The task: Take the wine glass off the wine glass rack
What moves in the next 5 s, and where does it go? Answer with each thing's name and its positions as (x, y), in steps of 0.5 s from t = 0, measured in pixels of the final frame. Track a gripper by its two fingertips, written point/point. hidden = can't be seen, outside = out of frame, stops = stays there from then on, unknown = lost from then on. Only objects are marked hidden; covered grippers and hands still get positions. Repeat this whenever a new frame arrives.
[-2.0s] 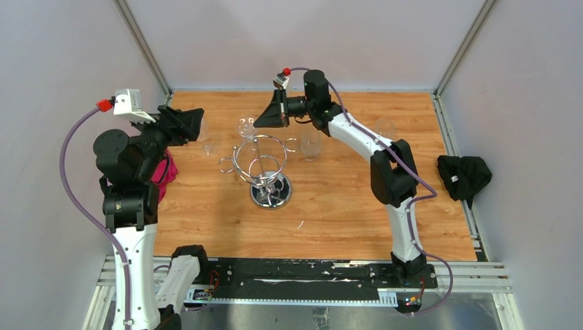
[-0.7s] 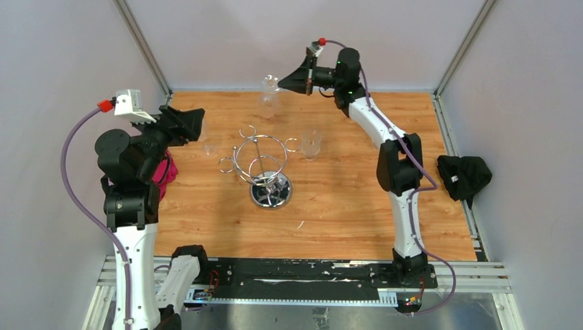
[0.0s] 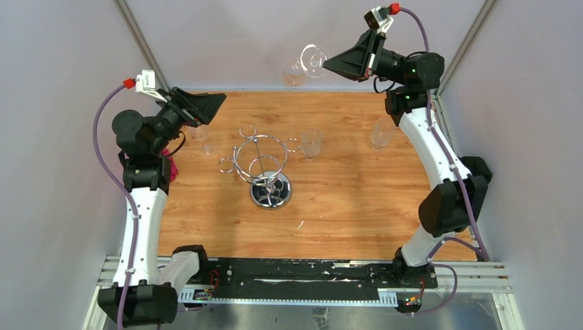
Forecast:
clear wine glass: (302, 67) (307, 67) (279, 80) (263, 87) (247, 89) (237, 97) (232, 102) (230, 105) (229, 111) (218, 105) (158, 91)
robot's left gripper: (208, 95)/(223, 93) (227, 84)/(229, 101) (239, 88)/(232, 106) (239, 89)/(232, 106) (235, 91)/(227, 110) (225, 101)/(219, 123) (222, 113)/(220, 120) (221, 116)/(219, 122) (218, 123)/(217, 129) (213, 123)/(213, 129) (153, 97)/(159, 98)
robot's right gripper: (324, 63)/(324, 63) (333, 66)/(333, 66) (316, 82)/(316, 82) (295, 87)/(295, 87) (283, 84)/(283, 84) (283, 82)/(283, 82) (281, 80)/(281, 80) (280, 80)/(280, 80) (284, 84)/(270, 88) (299, 80)/(279, 88) (326, 74)/(306, 82)

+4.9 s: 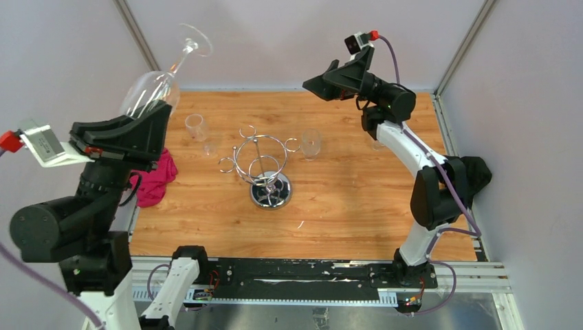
clear wine glass: (159, 86) (151, 122) (174, 151) (184, 162) (192, 176) (199, 190) (202, 194) (206, 198) stops
robot's left gripper: (162, 96)/(168, 98) (160, 125)/(167, 123) (180, 149)/(185, 147) (192, 163)/(198, 161) (198, 180)/(203, 178) (203, 185)/(209, 183) (205, 190)/(210, 188) (209, 193)/(214, 191) stops
robot's right gripper: (324, 74)/(304, 83) (329, 78)/(311, 87) (337, 78)/(319, 87) (338, 77)/(322, 87) (337, 79)/(325, 91) (342, 84)/(333, 95) (345, 86)/(337, 98) (352, 92)/(350, 100) (354, 94)/(354, 102) (359, 93)/(358, 101) (359, 93)/(358, 101)

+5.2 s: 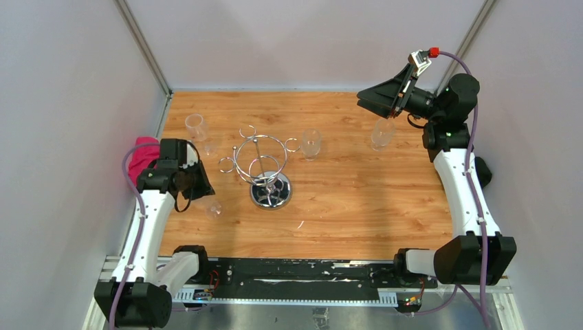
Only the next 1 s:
robot's left gripper: (208, 194)/(214, 192) (204, 188)/(211, 185) (196, 174)/(207, 171)

